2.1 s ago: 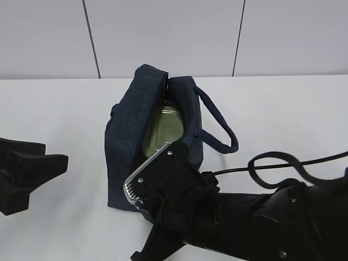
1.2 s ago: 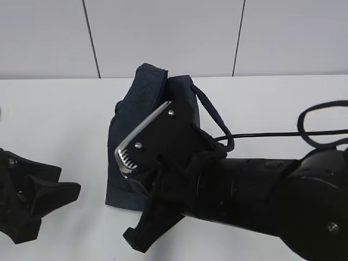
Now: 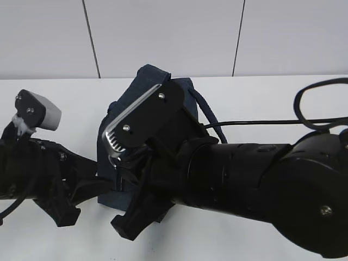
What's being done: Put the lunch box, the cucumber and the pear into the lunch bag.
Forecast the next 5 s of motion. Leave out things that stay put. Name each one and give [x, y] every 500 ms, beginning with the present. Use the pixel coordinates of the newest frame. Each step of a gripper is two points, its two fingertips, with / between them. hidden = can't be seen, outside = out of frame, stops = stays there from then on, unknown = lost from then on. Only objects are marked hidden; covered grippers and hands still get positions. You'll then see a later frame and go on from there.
dark blue lunch bag: [149, 144] [151, 145] [151, 146] [152, 146] [152, 145] [152, 145] [153, 146] [154, 150] [154, 149] [152, 147] [150, 146]
robot's left gripper: [104, 172]/[112, 183] [119, 184]/[119, 184] [119, 184]/[119, 184] [119, 184]/[119, 184] [119, 184]/[119, 184] [119, 184]/[119, 184] [119, 184]/[119, 184] [119, 184]/[119, 184] [117, 183]/[119, 185] [111, 175]/[121, 186] [85, 162]/[98, 170]
robot's right gripper: [122, 170]/[122, 170] [121, 169]/[121, 169] [145, 112]/[145, 112] [156, 75]/[156, 75] [169, 67]/[169, 67] [174, 65]/[174, 65] [178, 77]/[178, 77] [183, 90]/[183, 90] [181, 92]/[186, 94] [177, 60]/[194, 65] [195, 76]/[210, 76]

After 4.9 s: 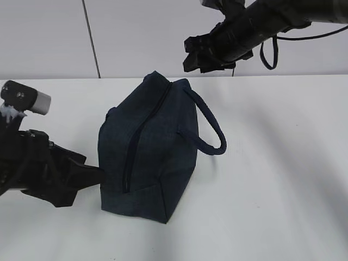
robot's left gripper: [90, 165]/[102, 173] [72, 177]/[85, 182] [49, 168]/[63, 171] [13, 141]/[27, 146] outside outside stops
robot's right gripper: [187, 69]/[203, 70] [220, 77]/[237, 75] [245, 91]/[262, 88] [302, 156]/[323, 151] outside outside stops

